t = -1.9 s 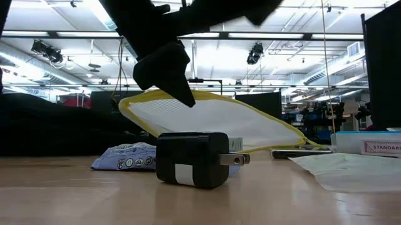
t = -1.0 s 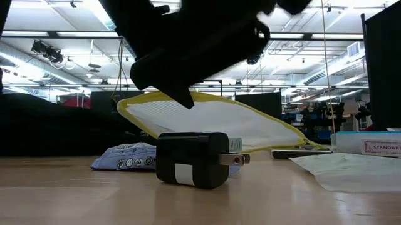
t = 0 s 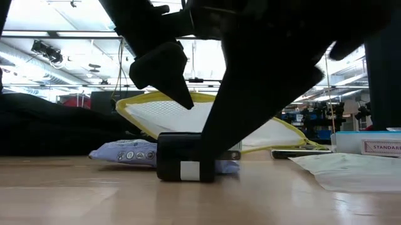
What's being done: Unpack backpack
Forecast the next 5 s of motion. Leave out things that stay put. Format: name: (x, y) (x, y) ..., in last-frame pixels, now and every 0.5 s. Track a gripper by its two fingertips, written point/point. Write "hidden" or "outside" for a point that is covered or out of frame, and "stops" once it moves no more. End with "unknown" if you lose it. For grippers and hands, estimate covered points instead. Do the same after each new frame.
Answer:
black USB charger: (189, 157) (185, 154) (219, 120) (73, 156) (66, 156) (66, 156) (66, 156) (66, 156) (66, 156) (63, 157) (136, 87)
purple wrapped snack bar: (164, 157) (174, 157) (191, 160) (189, 159) (189, 159) (189, 159) (189, 159) (189, 159) (191, 159) (194, 159) (195, 159)
white mesh pouch with yellow zipper: (207, 122) (207, 122) (207, 122) (207, 123) (205, 125) (200, 127) (197, 124) (194, 120) stops
white USB charger: (221, 145) (221, 145) (221, 145) (221, 145) (220, 145) (215, 145) (213, 145) stops
left gripper: (190, 109)/(189, 103) (190, 109)/(189, 103) (190, 109)/(189, 103) (189, 109)/(188, 103) (184, 112)/(183, 105) (170, 115)/(169, 109) (167, 108)/(166, 102) (164, 102)/(163, 95) (164, 99)/(162, 93) stops
right gripper: (202, 179)/(194, 160) (198, 176)/(193, 164) (236, 136)/(234, 131) (238, 107)/(236, 104) (169, 56)/(177, 62) (73, 72)/(112, 98) (59, 94)/(102, 111) (45, 116)/(91, 124) (12, 176)/(75, 161) (17, 177)/(53, 167) (111, 103)/(127, 98)

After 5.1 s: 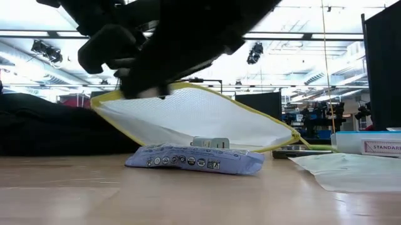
black USB charger: (147, 76) (192, 108) (195, 116) (184, 136) (187, 137) (187, 137) (187, 137) (187, 137) (189, 138) (203, 140) (210, 140)
purple wrapped snack bar: (195, 159) (195, 159) (195, 159) (195, 159) (195, 159) (197, 155) (198, 143) (195, 118) (207, 117) (214, 123) (219, 130)
white mesh pouch with yellow zipper: (193, 119) (193, 115) (190, 113) (189, 112) (194, 113) (194, 113) (194, 113) (194, 113) (193, 113) (188, 113) (186, 114)
left gripper: (164, 98)/(162, 92) (173, 92)/(171, 86) (179, 87)/(177, 81) (177, 86)/(175, 81) stops
right gripper: (125, 92)/(139, 88) (183, 124)/(197, 116) (192, 129)/(207, 123) (195, 134)/(199, 127) (187, 96)/(199, 96) (204, 138)/(207, 133) (215, 157)/(215, 143) (208, 129)/(210, 119) (215, 126)/(216, 117) (223, 130)/(225, 122) (246, 130)/(244, 122)

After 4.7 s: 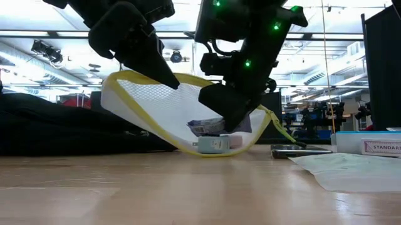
purple wrapped snack bar: (220, 126) (219, 132) (218, 139) (217, 146) stops
white paper napkin: (354, 172) (354, 172) (354, 172) (354, 172) (348, 166) (343, 162) (247, 123) (208, 121) (190, 126) (197, 132) (199, 133)
small pink block: (234, 141) (231, 141) (227, 142) (224, 142) (224, 142) (224, 142) (224, 142) (224, 142) hidden hidden hidden
right gripper: (228, 131)/(231, 124) (258, 130)/(254, 122) (287, 128)/(277, 120) (316, 127)/(300, 117) (385, 171)/(354, 158) (367, 161)/(351, 156) (252, 119)/(247, 115) (214, 114)/(215, 110) (194, 118)/(198, 115) (189, 115)/(199, 111) (270, 89)/(272, 85)

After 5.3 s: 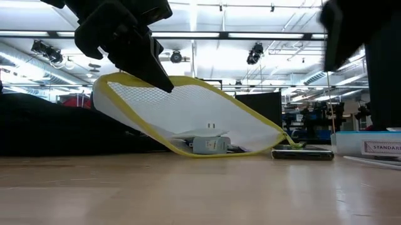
white mesh pouch with yellow zipper: (186, 116) (186, 116) (186, 116) (186, 116) (185, 116) (185, 116) (185, 116) (185, 116) (186, 115) (185, 112) (174, 112)
red and white playing card box: (387, 148) (387, 148) (387, 148) (387, 148) (387, 148) (383, 144) (370, 134) (324, 101) (242, 97) (209, 110) (202, 117)
left gripper: (170, 92)/(168, 86) (170, 92)/(169, 86) (170, 92)/(169, 86) (170, 92)/(168, 86) (170, 92)/(168, 86) (169, 93)/(167, 87) (168, 94)/(166, 88) (168, 94)/(167, 88) (172, 90)/(170, 84) (181, 81)/(179, 76) (181, 83)/(179, 77)
right gripper: (332, 71)/(327, 67) (400, 112)/(385, 109) (400, 137)/(385, 128) (400, 145)/(393, 137) (400, 153)/(400, 146) (400, 148)/(390, 143) (389, 137)/(373, 137) (328, 100)/(326, 118) (240, 95)/(249, 122) (205, 111)/(221, 129) (191, 118)/(219, 123)

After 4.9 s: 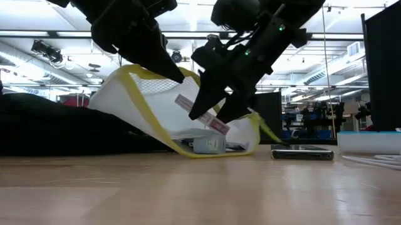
black USB charger: (208, 139) hidden hidden hidden hidden hidden hidden hidden hidden hidden (224, 126)
purple wrapped snack bar: (214, 146) (211, 146) (210, 146) (209, 146) (209, 146) (209, 146) (209, 146) (210, 146) (211, 143) (219, 144) (213, 127)
white mesh pouch with yellow zipper: (175, 112) (169, 112) (168, 112) (172, 112) (175, 113) (175, 113) (176, 113) (178, 113) (185, 113) (199, 102) (192, 80)
white USB charger: (209, 145) (208, 145) (206, 146) (206, 146) (206, 146) (206, 146) (206, 146) (208, 145) (211, 144) (216, 144) (191, 122)
red and white playing card box: (202, 115) (200, 126) (197, 130) (197, 130) (197, 130) (197, 130) (198, 130) (199, 130) (206, 129) (222, 123) (213, 105)
left gripper: (181, 83)/(179, 77) (180, 83)/(178, 78) (177, 85)/(175, 79) (176, 85)/(175, 80) (176, 86)/(174, 80) (176, 86)/(174, 80) (175, 87)/(174, 81) (175, 88)/(173, 82) (175, 88)/(173, 82) (174, 69)/(172, 64) (167, 31)/(165, 26)
right gripper: (192, 118)/(219, 122) (190, 119)/(216, 124) (193, 108)/(214, 119) (226, 108)/(233, 105) (244, 121)/(245, 110) (253, 143)/(251, 127) (258, 156)/(254, 138) (258, 150)/(255, 137) (263, 132)/(261, 124) (254, 84)/(257, 76) (251, 46)/(254, 38)

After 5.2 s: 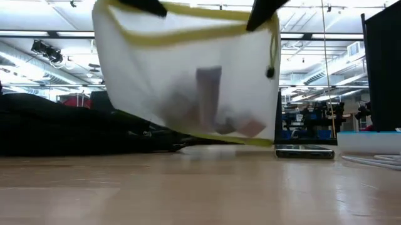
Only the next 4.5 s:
purple wrapped snack bar: (210, 120) (215, 126) (221, 132) (225, 138) (222, 142) (219, 147) stops
white mesh pouch with yellow zipper: (189, 72) (190, 76) (190, 79) (190, 84) (187, 91) (185, 99) stops
white USB charger: (180, 112) (184, 117) (188, 121) (191, 125) (186, 131) (180, 137) (178, 137) stops
red and white playing card box: (209, 98) (208, 102) (206, 106) (205, 110) (202, 114) (199, 117) (194, 119) (189, 120) stops
small pink block: (249, 127) (256, 126) (263, 126) (269, 126) (273, 133) (276, 139) (275, 139) (274, 139) (271, 140) (267, 140)
left gripper: (164, 16)/(162, 11) (148, 25)/(148, 22) (132, 33)/(135, 33) (120, 42)/(125, 44) (124, 50)/(130, 50) (128, 58)/(134, 56) stops
right gripper: (249, 30)/(253, 23) (248, 25)/(251, 19) (246, 20)/(250, 15) (242, 19)/(246, 15) (231, 36)/(237, 32) (220, 52)/(227, 49) (231, 46)/(238, 44) (242, 39)/(249, 40) (274, 37)/(281, 38) (333, 66)/(341, 65)

